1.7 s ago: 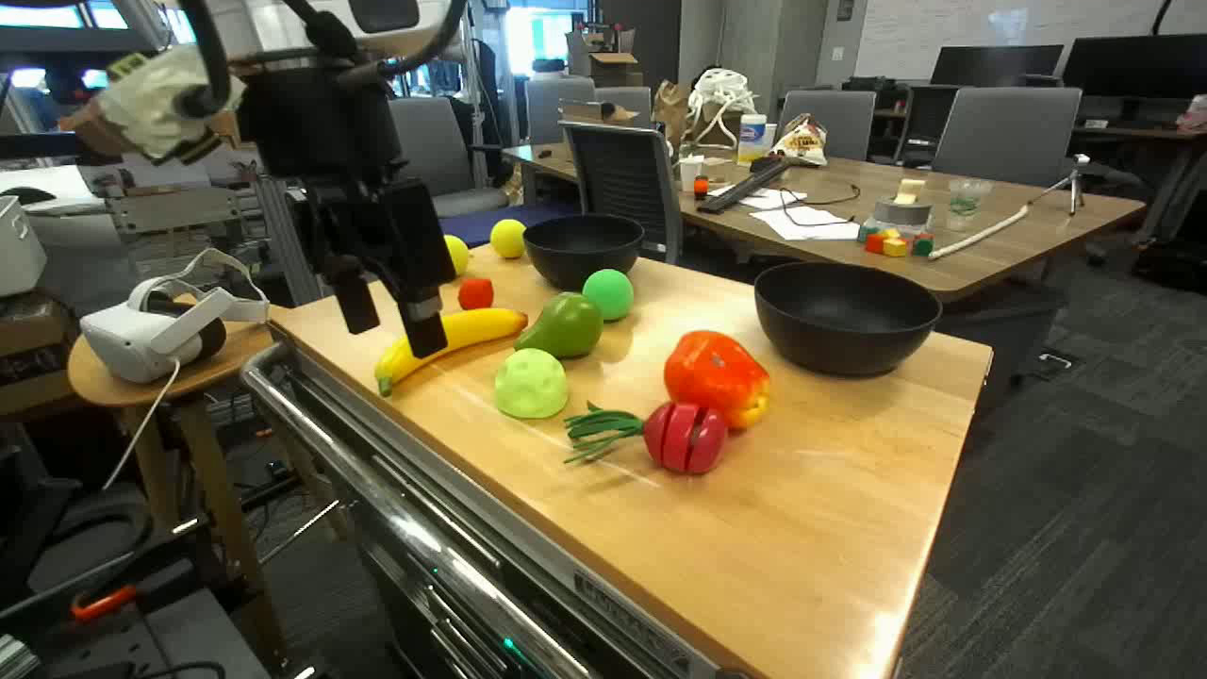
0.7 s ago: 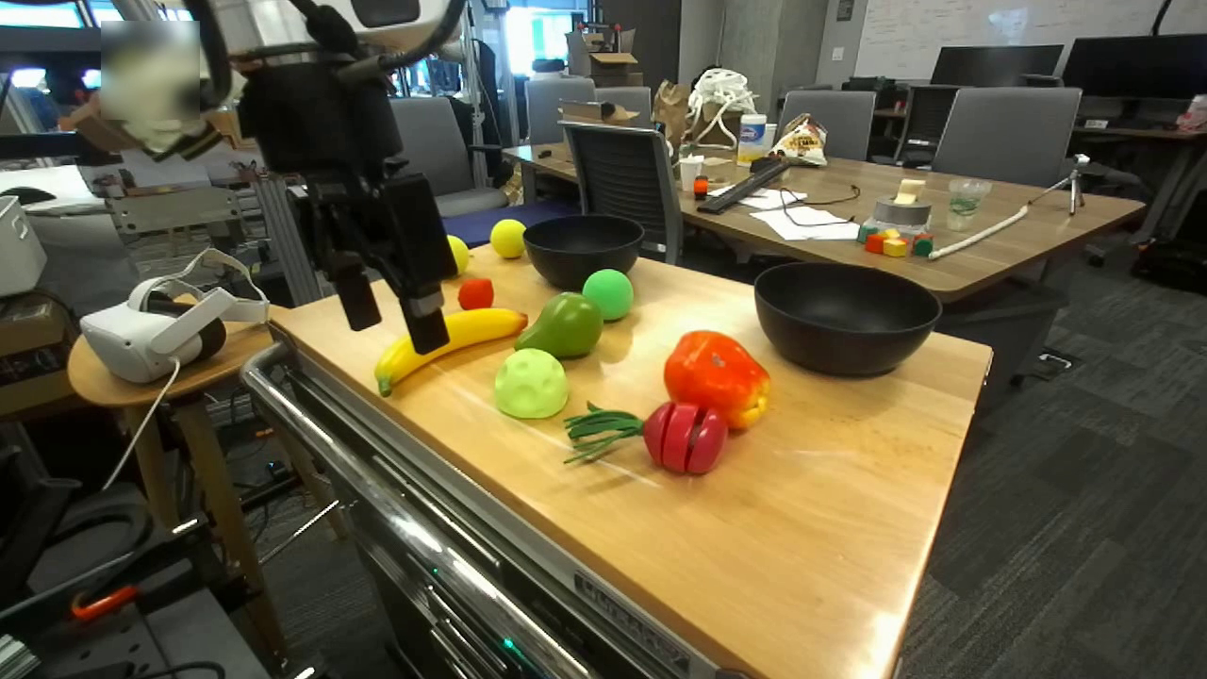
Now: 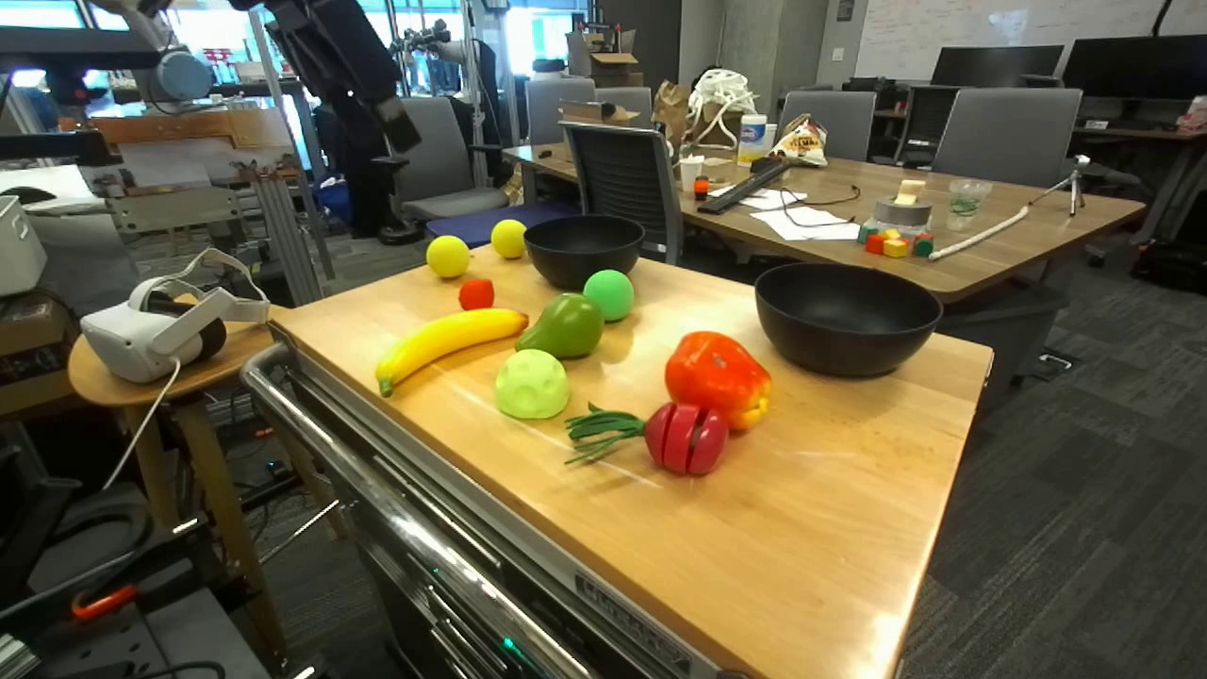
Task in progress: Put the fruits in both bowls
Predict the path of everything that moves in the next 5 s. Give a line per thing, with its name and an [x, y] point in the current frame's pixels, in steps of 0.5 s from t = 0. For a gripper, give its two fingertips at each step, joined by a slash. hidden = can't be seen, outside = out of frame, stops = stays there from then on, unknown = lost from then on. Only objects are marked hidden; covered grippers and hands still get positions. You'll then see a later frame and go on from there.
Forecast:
yellow ball: [447, 257] [447, 257] [447, 257] [447, 257] [447, 257] [447, 257] [448, 255] [451, 242] [448, 213] [502, 212] [556, 210]
gripper: [411, 147]/[372, 143] [417, 114]/[373, 108] [414, 117]/[370, 109] [440, 193]/[407, 191] [426, 221]/[394, 209] [443, 239]/[408, 223] [449, 271]/[421, 258] [457, 270]/[441, 263] [448, 217]/[428, 217] [547, 125]/[523, 131] [606, 202]/[581, 200]

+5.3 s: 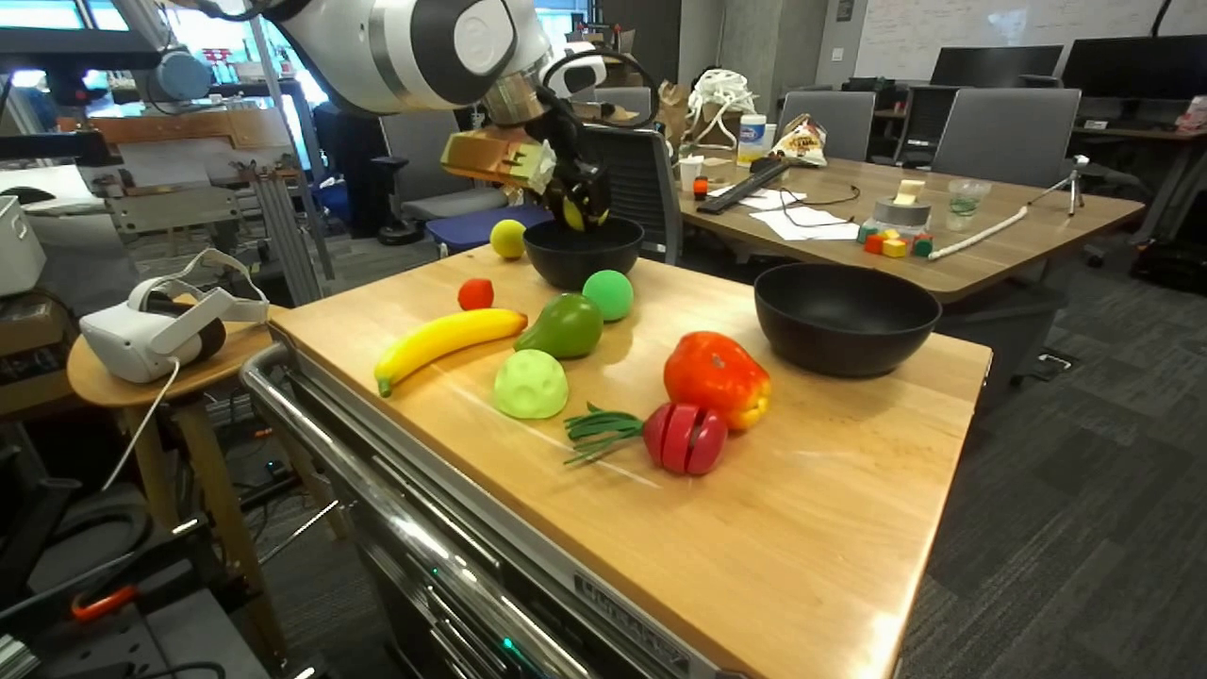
yellow ball: [585, 209] [581, 231] [577, 252] stops
gripper: [593, 234]/[569, 230] [586, 227]/[542, 223] [505, 138]/[454, 136] [488, 178]/[442, 170] [495, 200]/[468, 188] [485, 201]/[463, 189] [445, 222]/[446, 197] [477, 230]/[480, 195] [475, 242]/[475, 214] [488, 231]/[488, 211] [522, 246]/[523, 228]

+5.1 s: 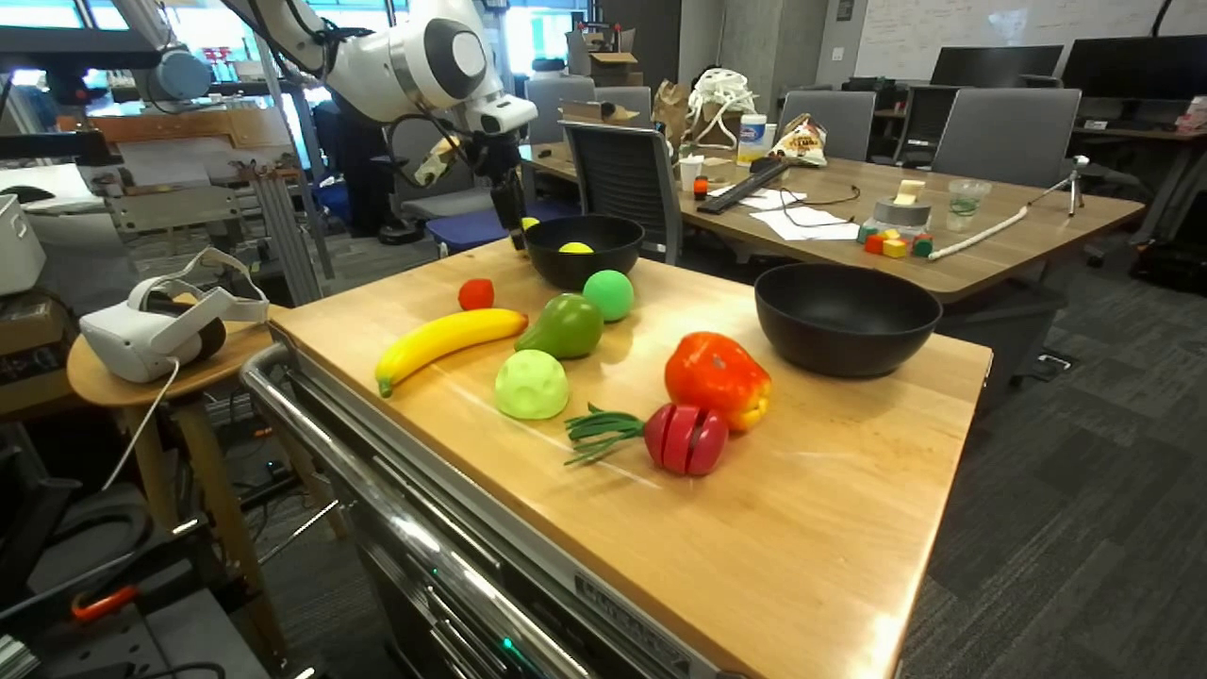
yellow ball: [530, 234] [522, 223] [508, 148] [562, 145] [561, 201] [561, 233] [611, 252] stops
gripper: [525, 249]/[526, 232] [526, 251]/[527, 241] [507, 166]/[499, 160] [570, 166]/[555, 159] [566, 231]/[551, 221] [566, 220]/[534, 205] [528, 170]/[514, 151] [442, 249]/[455, 224] [446, 293]/[458, 259] [472, 314]/[477, 277] [485, 302]/[485, 281]

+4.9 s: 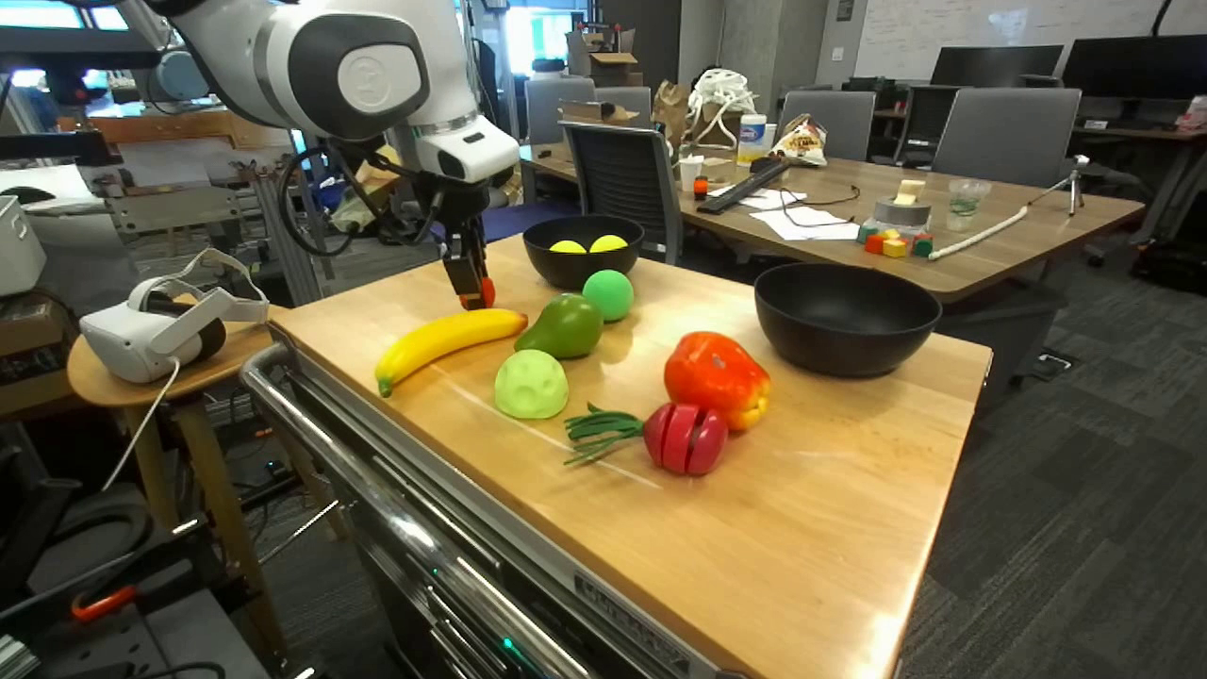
small red strawberry: [477, 292] [520, 270] [564, 247] [584, 242] [590, 249] [590, 249] [590, 249] [590, 249] [590, 249] [590, 249] hidden
gripper: [479, 311]/[482, 290] [511, 211]/[501, 198] [575, 203]/[559, 193] [589, 198]/[558, 182] [566, 124]/[534, 117] [564, 150]/[536, 134] [557, 161]/[530, 143] [544, 173]/[509, 160] [560, 226]/[521, 212] [554, 307]/[518, 278] [554, 336]/[520, 299]

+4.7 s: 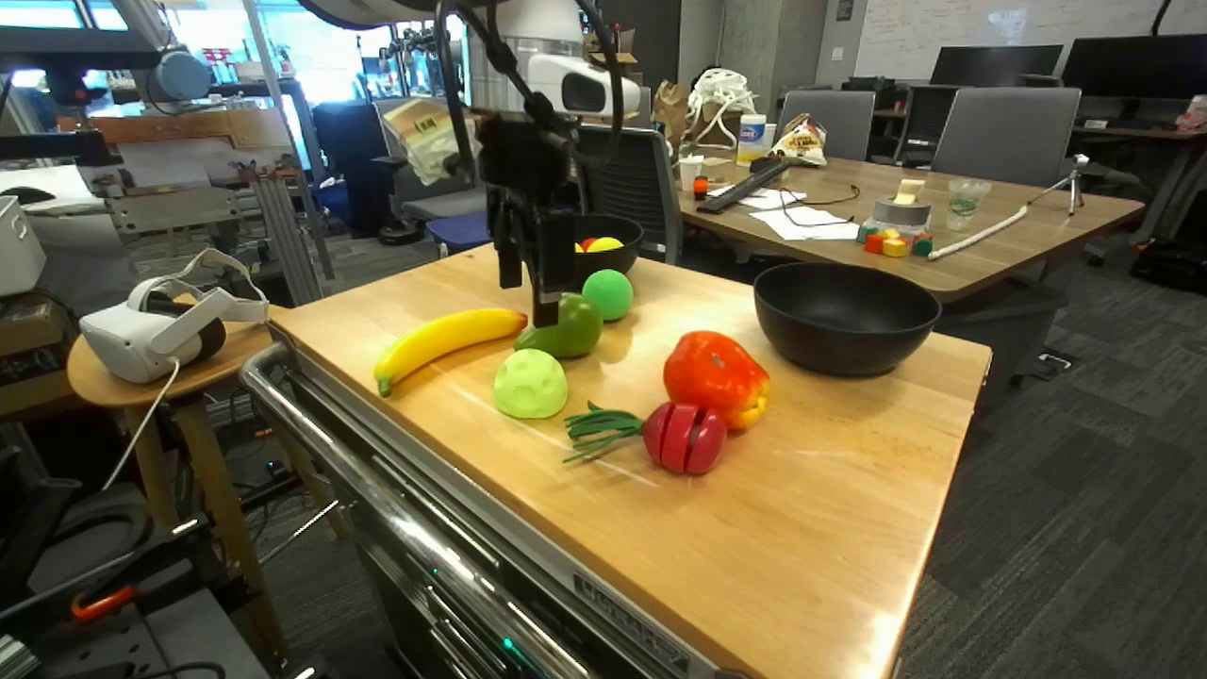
dark green avocado: [562, 328] [566, 327] [570, 325] [593, 303] [692, 210] [800, 203] [855, 273] [892, 309] [892, 315] [891, 315] [881, 313]
green ball: [607, 294] [607, 294] [607, 294] [612, 292] [635, 282] [658, 285] [656, 294] stops
gripper: [546, 326]/[512, 292] [562, 336]/[528, 300] [570, 350]/[537, 316] [591, 337]/[567, 311] [710, 219]/[674, 206] [817, 221]/[776, 209] [876, 277]/[826, 258] [841, 218]/[796, 206] [677, 173]/[670, 158] [656, 245]/[662, 223] [658, 285]/[664, 262]

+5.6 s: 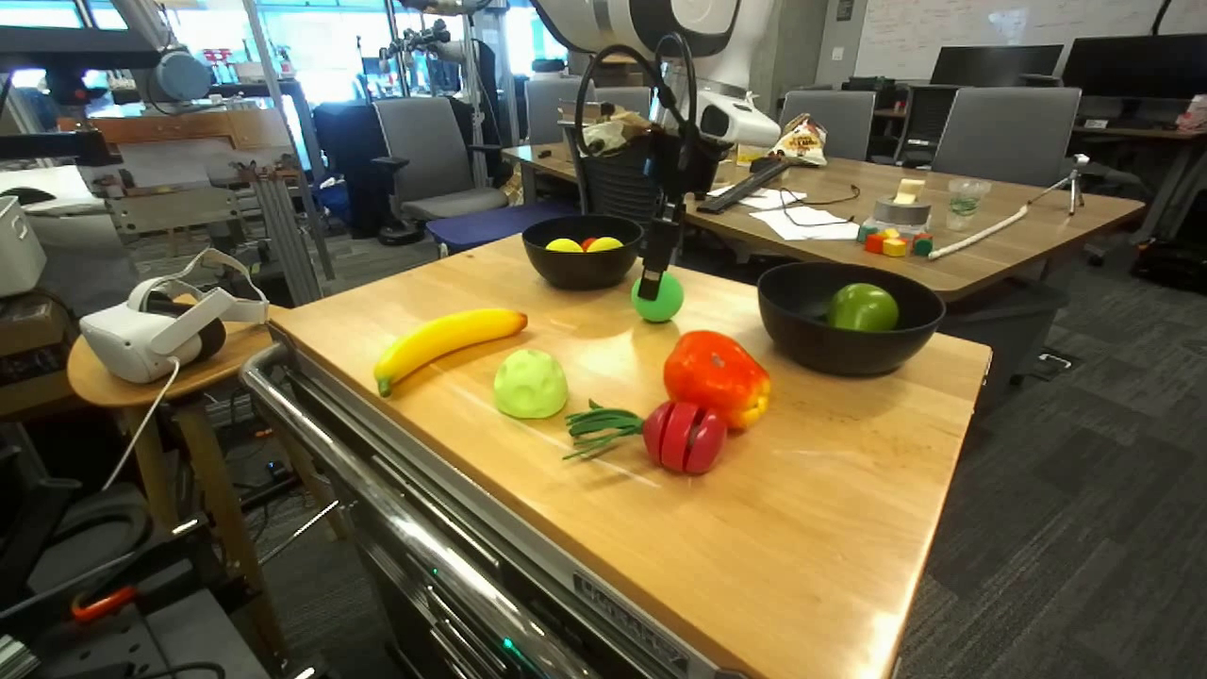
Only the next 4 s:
green ball: [656, 296] [747, 220] [869, 181] [844, 261] [809, 304] [800, 315] stops
gripper: [649, 301]/[652, 288] [750, 215]/[740, 209] [871, 188]/[849, 183] [847, 268]/[825, 253] [778, 221]/[762, 212] [592, 233]/[620, 222] [523, 292]/[564, 260] [508, 337]/[541, 308] [518, 401]/[553, 371]

